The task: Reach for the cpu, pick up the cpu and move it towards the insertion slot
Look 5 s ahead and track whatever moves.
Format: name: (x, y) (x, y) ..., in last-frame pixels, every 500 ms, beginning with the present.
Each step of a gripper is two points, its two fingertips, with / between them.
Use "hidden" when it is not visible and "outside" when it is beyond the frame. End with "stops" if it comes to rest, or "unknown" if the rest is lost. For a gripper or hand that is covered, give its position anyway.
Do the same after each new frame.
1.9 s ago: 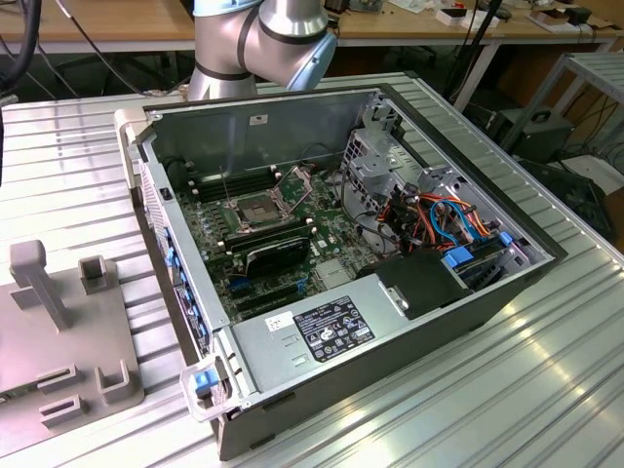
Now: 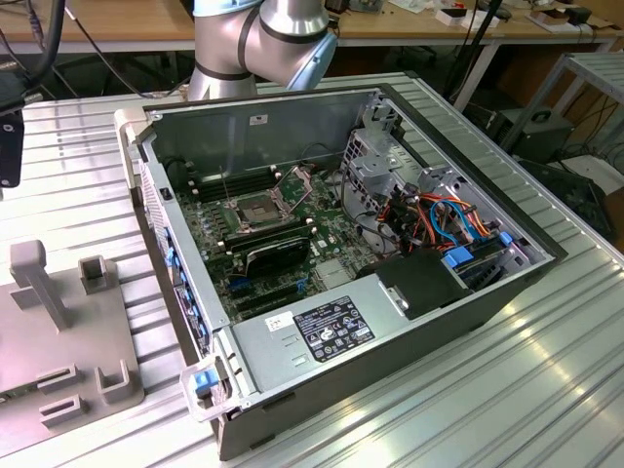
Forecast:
square silver CPU: hidden hidden hidden hidden (0, 221) (0, 220) (1, 219) (1, 218) (2, 217) (8, 215) (15, 214)
gripper: outside outside outside (4, 218)/outside (10, 217)/outside (19, 215)/outside (26, 214)/outside (29, 214)/outside (34, 213)/outside (41, 211)/outside (48, 210)/outside

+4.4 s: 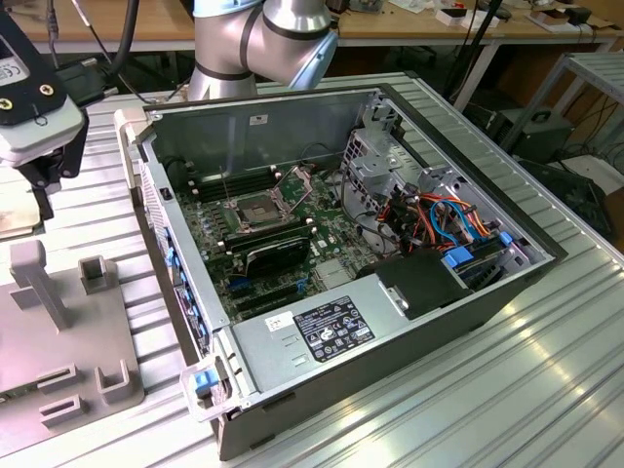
square silver CPU: (7, 215) (14, 214) (20, 213) (25, 212) (33, 210) (42, 209) (51, 207) (61, 206) (70, 204) (80, 202) (90, 201)
gripper: (40, 212)/outside (47, 210)/outside (54, 209)/outside (59, 208)/outside (66, 207)/(1, 218) (72, 205)/(9, 216) (80, 204)/(17, 215) (88, 203)/(26, 213) (98, 201)/(38, 211) (110, 198)/(51, 208) (119, 197)/(62, 206)

